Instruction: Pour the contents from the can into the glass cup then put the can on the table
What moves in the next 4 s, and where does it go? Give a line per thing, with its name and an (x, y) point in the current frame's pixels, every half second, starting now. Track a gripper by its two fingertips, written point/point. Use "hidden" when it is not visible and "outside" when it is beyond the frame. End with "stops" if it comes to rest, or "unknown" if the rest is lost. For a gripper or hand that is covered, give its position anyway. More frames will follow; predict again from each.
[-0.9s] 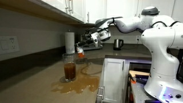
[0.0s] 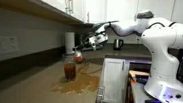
gripper: (72, 50)/(72, 49) (72, 52)/(72, 51) (73, 52)/(73, 51) (72, 52)/(72, 50) (72, 51)/(72, 49) (73, 50)/(73, 48) (77, 49)/(76, 45) (83, 49)/(81, 46) (86, 52)/(84, 49)

